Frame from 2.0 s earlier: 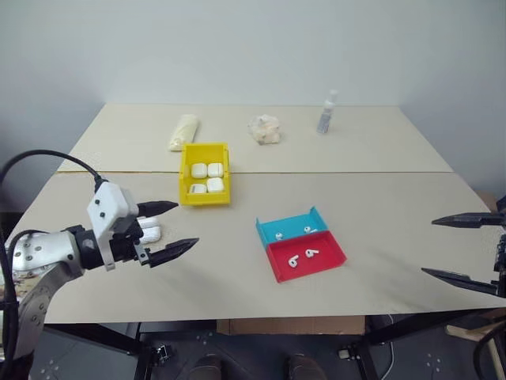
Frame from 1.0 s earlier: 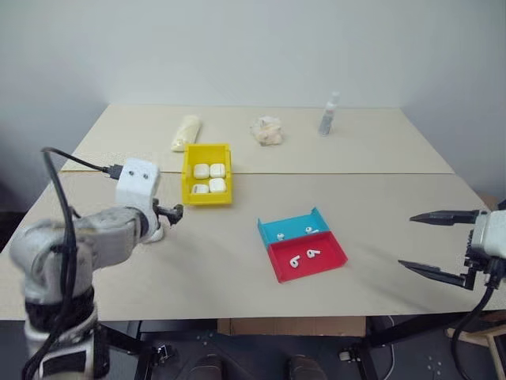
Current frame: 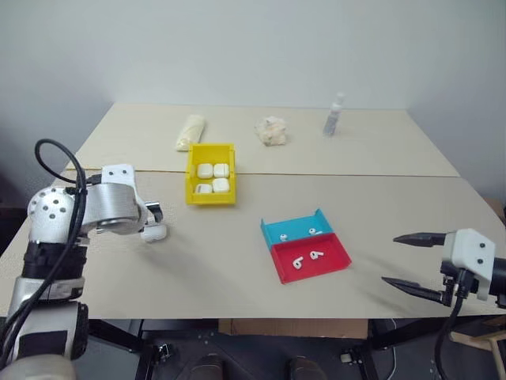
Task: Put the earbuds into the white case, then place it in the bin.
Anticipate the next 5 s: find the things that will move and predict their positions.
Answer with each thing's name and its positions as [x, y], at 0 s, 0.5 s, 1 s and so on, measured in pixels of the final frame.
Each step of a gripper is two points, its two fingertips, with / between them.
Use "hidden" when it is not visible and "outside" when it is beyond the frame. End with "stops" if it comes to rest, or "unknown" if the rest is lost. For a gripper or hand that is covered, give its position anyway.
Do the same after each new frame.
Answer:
white earbud charging case: [149, 230] [149, 230] [149, 230] [149, 230] [149, 230] [149, 230] [149, 230] hidden [216, 185] [235, 211] [238, 221]
left gripper: [119, 226]/[160, 222] [124, 231]/[161, 226] [129, 235]/[164, 228] [131, 237]/[165, 230] [132, 237]/[165, 231] [133, 237]/[165, 232] [139, 235]/[163, 231] [135, 217]/[157, 221] [193, 187]/[218, 202] [224, 203]/[248, 223] [227, 213]/[252, 233]
right gripper: [393, 240]/[381, 277] [394, 243]/[381, 280] [395, 245]/[380, 282] [395, 245]/[379, 281] [395, 245]/[379, 280] [396, 245]/[379, 279] [397, 245]/[380, 280] [397, 241]/[380, 277] [386, 226]/[384, 269] [342, 229]/[353, 271] [323, 234]/[336, 268]

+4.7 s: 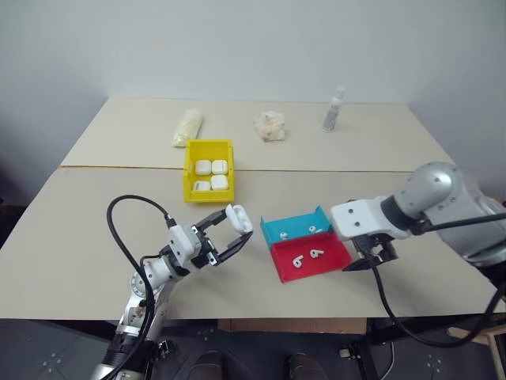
white earbud charging case: [239, 219] [237, 222] [235, 225] [233, 228] [231, 230] [235, 226] [239, 222] [248, 212] [255, 205] stops
white earbud: [313, 253] hidden hidden hidden hidden hidden [307, 231] [294, 185] [275, 165] [263, 182] [260, 192]
left gripper: [228, 211]/[253, 232] [226, 214]/[251, 235] [224, 217]/[249, 237] [222, 221]/[247, 240] [221, 222]/[244, 241] [225, 218]/[249, 239] [228, 215]/[254, 236] [238, 204]/[264, 229] [245, 197]/[271, 226] [245, 199]/[272, 228] [247, 201]/[273, 229]
right gripper: [327, 231]/[342, 270] [321, 236]/[332, 267] [314, 241]/[323, 264] [309, 245]/[315, 261] [309, 249]/[312, 256] [307, 239]/[309, 247] [306, 228]/[307, 237] [291, 177]/[290, 191] [269, 157]/[267, 173] [260, 174]/[257, 190] [257, 184]/[255, 199]

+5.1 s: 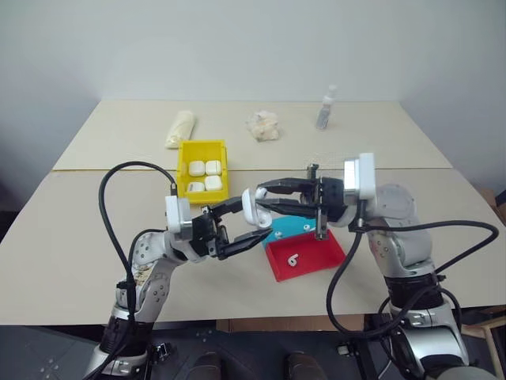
white earbud charging case: [257, 208] [245, 232] [234, 256] [235, 258] [239, 259] [240, 259] stops
white earbud: [260, 194] [247, 221] [235, 248] [237, 250] [240, 252] [241, 251] stops
left gripper: [247, 201]/[273, 230] [238, 223]/[259, 250] [228, 245]/[244, 270] [229, 247]/[245, 272] [232, 248]/[248, 273] [233, 248]/[250, 272] stops
right gripper: [257, 186]/[255, 201] [276, 192]/[276, 207] [295, 198]/[297, 213] [281, 207]/[286, 221] [274, 221]/[280, 233] [272, 225]/[279, 237] [273, 227]/[281, 237] [273, 228]/[281, 237] stops

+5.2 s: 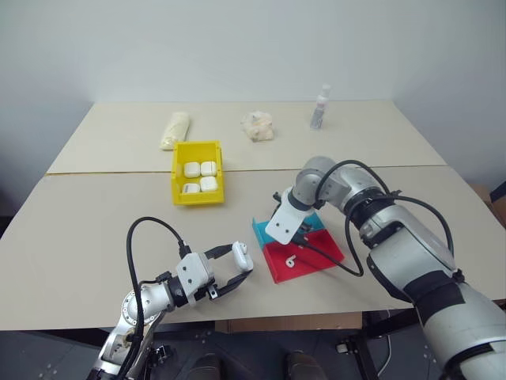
white earbud charging case: [243, 256] [243, 256] [242, 256] [246, 247] [259, 221] [274, 209] [277, 205] [274, 206] [281, 214] [285, 208] [285, 210]
white earbud: [244, 249] [244, 249] [243, 249] [247, 239] [261, 213] [276, 201] [279, 197] [276, 198] [282, 206] [288, 202] hidden
white earbud: hidden hidden hidden [269, 192] [304, 157] [305, 175] [286, 206] [282, 212] [287, 219] [292, 214] hidden
left gripper: [236, 246]/[252, 270] [236, 246]/[252, 270] [236, 246]/[252, 269] [238, 236]/[256, 260] [251, 211]/[271, 237] [265, 202]/[288, 228] [268, 199]/[292, 225] [266, 201]/[288, 226] [273, 205]/[291, 231] [278, 199]/[294, 226] [278, 198]/[293, 225]
right gripper: [270, 230]/[279, 238] [271, 232]/[278, 238] [271, 232]/[277, 238] [268, 196]/[272, 205] [303, 149]/[299, 163] [305, 167]/[300, 181] [286, 198]/[281, 211] [284, 204]/[274, 224] [291, 188]/[286, 199] [270, 228]/[269, 233] [271, 218]/[270, 222]

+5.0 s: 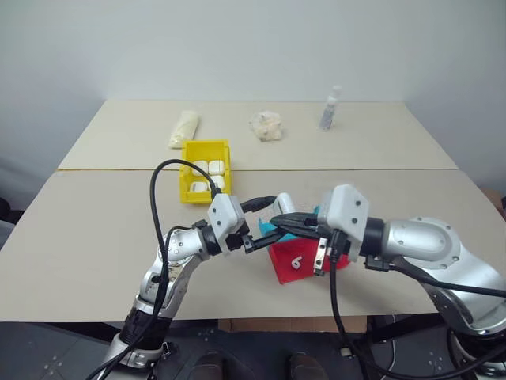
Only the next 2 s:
white earbud charging case: [285, 210] [253, 165] [234, 169] [215, 173] [203, 175]
left gripper: [278, 198]/[293, 225] [244, 158]/[263, 177] [232, 162]/[253, 181] [221, 165]/[243, 185] [210, 169]/[229, 198]
right gripper: [271, 218]/[270, 222] [296, 184]/[296, 188] [325, 201]/[325, 203] [355, 217]/[355, 219] [384, 227]/[383, 230]

